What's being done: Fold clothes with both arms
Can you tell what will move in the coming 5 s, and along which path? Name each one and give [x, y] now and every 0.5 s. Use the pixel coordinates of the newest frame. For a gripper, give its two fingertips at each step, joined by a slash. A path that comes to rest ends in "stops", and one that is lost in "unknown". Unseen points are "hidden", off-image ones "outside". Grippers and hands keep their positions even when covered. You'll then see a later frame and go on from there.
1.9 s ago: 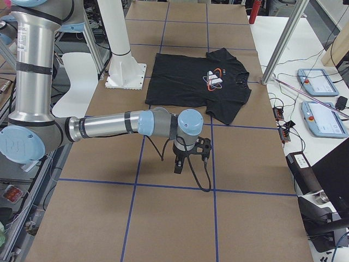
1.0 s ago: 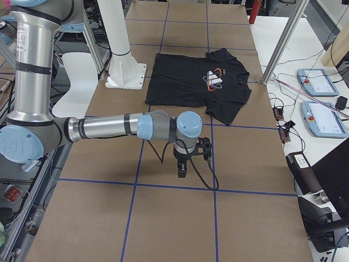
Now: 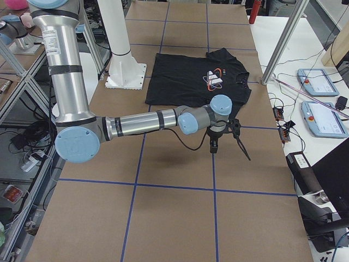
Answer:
robot's left gripper: outside outside outside outside outside outside outside outside outside/[195, 0] [206, 7]/[201, 10] [219, 26]/[215, 29]
robot's right gripper: [212, 135]/[212, 151] [226, 124]/[226, 136] [228, 117]/[231, 127] [228, 119]/[230, 127] [228, 122]/[230, 126] [230, 119]/[230, 119] [227, 93]/[227, 94] [224, 83]/[224, 83] [226, 81]/[226, 81] [225, 74]/[224, 83] [214, 73]/[213, 84]

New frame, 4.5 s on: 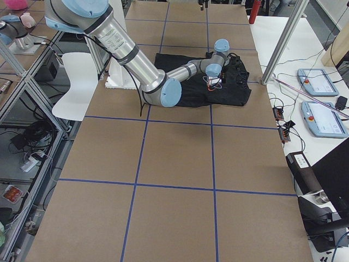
robot's left gripper: [206, 8]/[202, 11] [219, 27]/[216, 29] [226, 40]/[223, 43] [226, 45]/[224, 49] [226, 46]/[225, 49] [226, 47]/[225, 49] [225, 47]/[224, 49] [225, 47]/[224, 49] [225, 48]/[224, 49] [225, 47]/[225, 47] [225, 44]/[225, 44]
robot's right gripper: [224, 74]/[224, 83] [213, 73]/[212, 84] [208, 76]/[207, 88] [208, 77]/[207, 89] [208, 78]/[207, 90] [208, 78]/[207, 90] [208, 79]/[207, 90] [208, 79]/[207, 91] [208, 79]/[207, 91] [208, 80]/[207, 92] [207, 86]/[205, 98]

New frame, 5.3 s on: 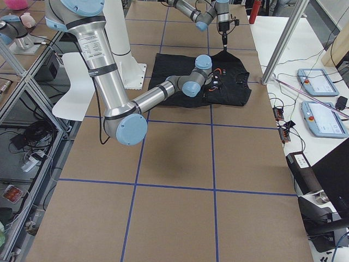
robot's left gripper: [225, 51]/[225, 51] [228, 57]/[228, 57] [227, 56]/[228, 57] [218, 47]/[218, 48] [207, 38]/[207, 37] [203, 34]/[202, 33] [203, 32]/[202, 30] stops
robot's right gripper: [206, 90]/[205, 102] [206, 92]/[205, 104] [205, 93]/[204, 106] [196, 92]/[191, 104] [178, 93]/[169, 102] [160, 96]/[150, 105] [149, 98]/[141, 107] [148, 98]/[140, 105] [147, 98]/[142, 104] [146, 100]/[144, 103] [146, 100]/[146, 100]

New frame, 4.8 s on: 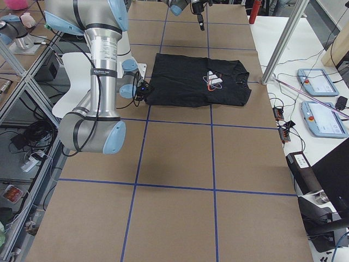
robot's left gripper: [203, 31]/[202, 30] [195, 34]/[196, 35] [177, 43]/[180, 46] [163, 50]/[166, 53] [158, 51]/[161, 54] [156, 52]/[159, 55] [155, 54]/[157, 56] [156, 55]/[156, 55] [156, 53]/[156, 53] [152, 49]/[152, 49] [148, 45]/[148, 45]
robot's right gripper: [145, 101]/[145, 101] [145, 98]/[145, 98] [145, 96]/[145, 96] [146, 95]/[146, 95] [146, 96]/[146, 96] [146, 97]/[146, 97] [146, 97]/[145, 97] [146, 97]/[145, 97] [146, 97]/[145, 97] [143, 97]/[143, 97] [140, 95]/[140, 95]

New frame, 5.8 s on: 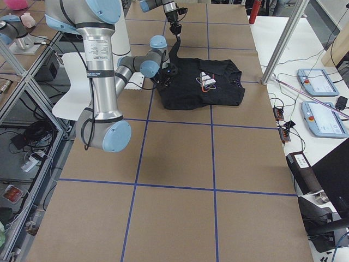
black printed T-shirt: [200, 82] [206, 81] [212, 81] stops
robot's left gripper: [180, 41]/[180, 41] [204, 39]/[204, 39] [216, 41]/[216, 41] [226, 48]/[226, 48] [227, 49]/[231, 49] [227, 48]/[232, 47] [227, 47]/[231, 47] [227, 47]/[232, 46] [226, 46]/[230, 45] stops
robot's right gripper: [169, 87]/[169, 87] [201, 89]/[200, 89] [219, 93]/[219, 93] [227, 96]/[227, 96] [232, 93]/[228, 96] [223, 89]/[216, 95] [203, 93]/[195, 99] [197, 100]/[190, 105] [194, 100]/[187, 105] [193, 102]/[189, 104] [190, 102]/[190, 102]

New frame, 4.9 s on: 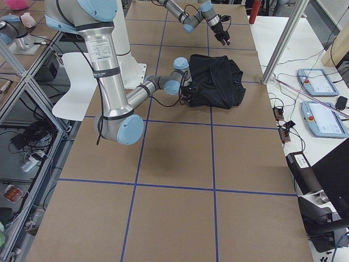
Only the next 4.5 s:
black printed T-shirt: [216, 81] [200, 86] [186, 91] [180, 92] [176, 93] [176, 93] [178, 92] [188, 87] [198, 83] [203, 81]
robot's left gripper: [225, 45]/[229, 45] [224, 45]/[228, 44] [220, 44]/[224, 44] [209, 44]/[213, 44] [189, 53]/[193, 53] [179, 61]/[182, 62] [178, 63]/[181, 65] [188, 60]/[188, 60] [219, 56]/[219, 56] [235, 60]/[235, 61]
robot's right gripper: [191, 102]/[190, 102] [177, 99]/[176, 99] [143, 93]/[143, 93] [134, 89]/[129, 91] [156, 80]/[145, 86] [170, 78]/[159, 85] [171, 79]/[160, 86] [173, 79]/[162, 86] [175, 78]/[164, 86] [180, 76]/[169, 83]

